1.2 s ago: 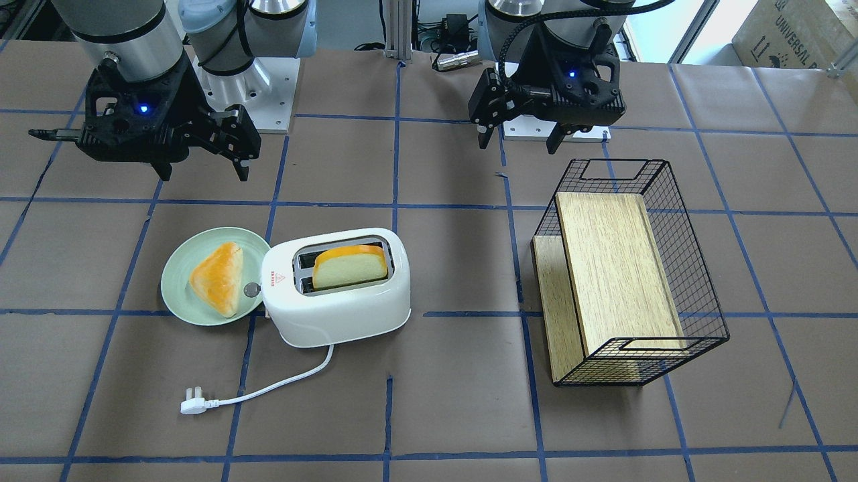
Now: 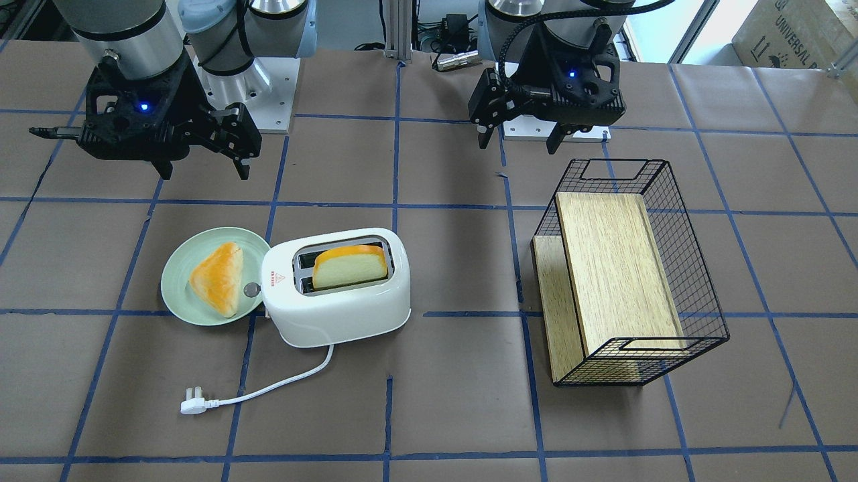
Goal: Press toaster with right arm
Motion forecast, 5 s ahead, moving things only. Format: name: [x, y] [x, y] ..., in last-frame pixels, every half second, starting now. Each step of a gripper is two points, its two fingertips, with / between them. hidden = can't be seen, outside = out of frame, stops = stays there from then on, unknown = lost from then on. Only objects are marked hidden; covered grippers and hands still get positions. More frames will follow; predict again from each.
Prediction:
left gripper: [166, 178]/[245, 178] [169, 176]/[247, 176] [185, 183]/[244, 180] [203, 193]/[238, 188] [219, 212]/[226, 210] [223, 248]/[229, 246] [229, 270]/[234, 267] [236, 277]/[241, 274] [242, 284]/[246, 280] [246, 289]/[250, 285] [249, 296]/[253, 292]

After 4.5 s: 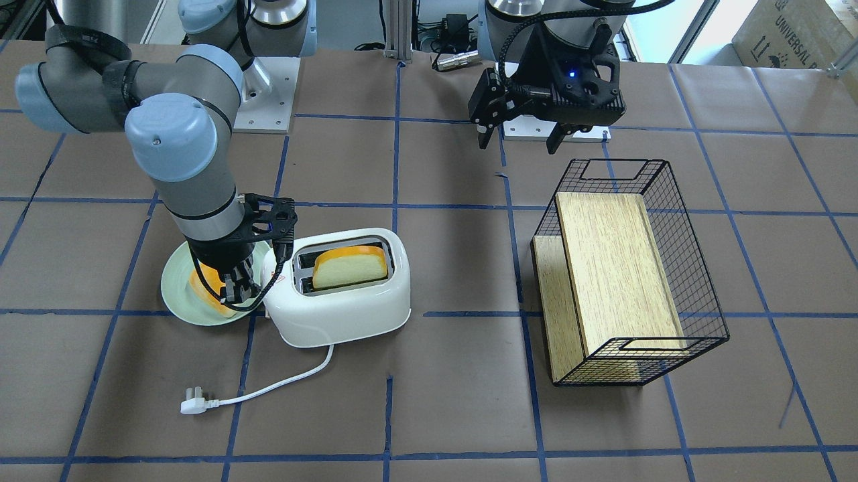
grey toaster lever: [251, 289] [252, 297] [254, 302] [255, 306] [256, 309] [257, 310] [255, 302] [251, 291] stops
left gripper: [247, 289]/[251, 285] [249, 297]/[253, 293] [251, 302]/[255, 298] [252, 305]/[256, 301] [252, 307]/[256, 303] [253, 309]/[257, 305] [250, 301]/[254, 297] [246, 291]/[250, 287] [232, 257]/[237, 253] [215, 215]/[221, 212] [203, 191]/[216, 189]

